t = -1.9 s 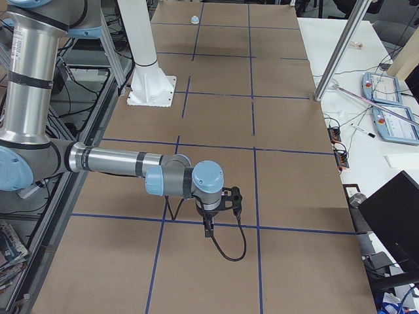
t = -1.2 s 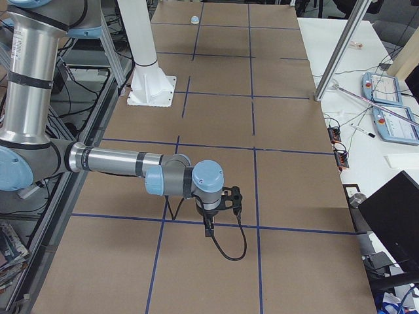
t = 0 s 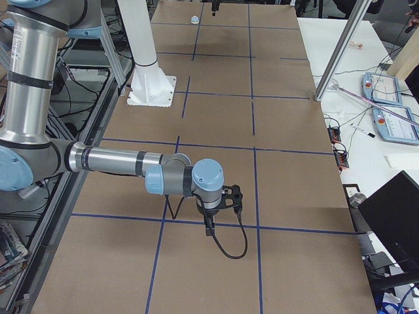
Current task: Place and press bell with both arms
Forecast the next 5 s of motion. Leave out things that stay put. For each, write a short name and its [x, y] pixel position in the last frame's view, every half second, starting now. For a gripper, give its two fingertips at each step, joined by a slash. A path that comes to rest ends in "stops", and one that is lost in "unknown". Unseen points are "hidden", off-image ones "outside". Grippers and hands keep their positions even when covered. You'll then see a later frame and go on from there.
small blue and white bell: [195, 20] [195, 20] [195, 20] [195, 20] [195, 20] [196, 21] [202, 23] [213, 29] [226, 37] [235, 48] [244, 67]
robot's left gripper: [216, 13]/[213, 18] [202, 18]/[198, 23] [199, 18]/[195, 23] [197, 18]/[193, 23] [197, 19]/[192, 24] [197, 21]/[194, 25] [203, 23]/[200, 27] [213, 30]/[211, 33] [225, 39]/[225, 42] [234, 49]/[234, 53] [241, 67]/[243, 72]

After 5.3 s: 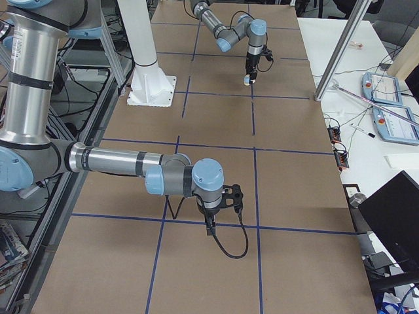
small blue and white bell: [249, 80] [252, 84] [254, 89] stops
robot's left gripper: [247, 80]/[250, 86] [252, 89]/[255, 95] [252, 89]/[255, 96] [251, 87]/[255, 96] [256, 80]/[260, 88] [253, 56]/[254, 64] [250, 28]/[248, 36] [244, 4]/[240, 11] outside outside outside
robot's right gripper: [209, 206]/[211, 230] [209, 207]/[210, 230] [209, 207]/[210, 230] [209, 207]/[210, 230] [210, 206]/[211, 229] [212, 202]/[215, 226] [216, 196]/[220, 218] [232, 167]/[238, 187] [240, 129]/[245, 146] [243, 97]/[246, 111] [250, 81]/[252, 91]

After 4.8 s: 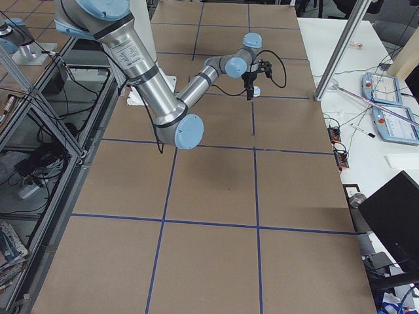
robot's right gripper: [246, 88]/[249, 100] [252, 78]/[253, 85] [256, 81]/[256, 81] [257, 86]/[257, 86] [255, 88]/[255, 88] [255, 89]/[255, 89] [258, 81]/[258, 81] [261, 77]/[261, 80] [263, 89]/[266, 99] [257, 114]/[264, 127] [244, 147]/[254, 163]

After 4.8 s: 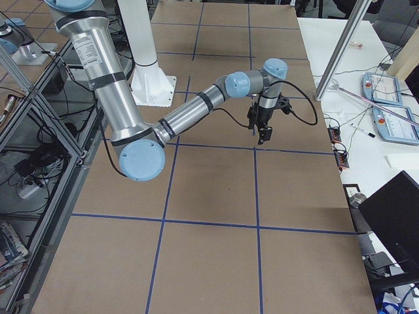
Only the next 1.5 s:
robot's right gripper: [250, 130]/[259, 144] [233, 163]/[242, 182] [210, 189]/[215, 211] [208, 195]/[210, 218]

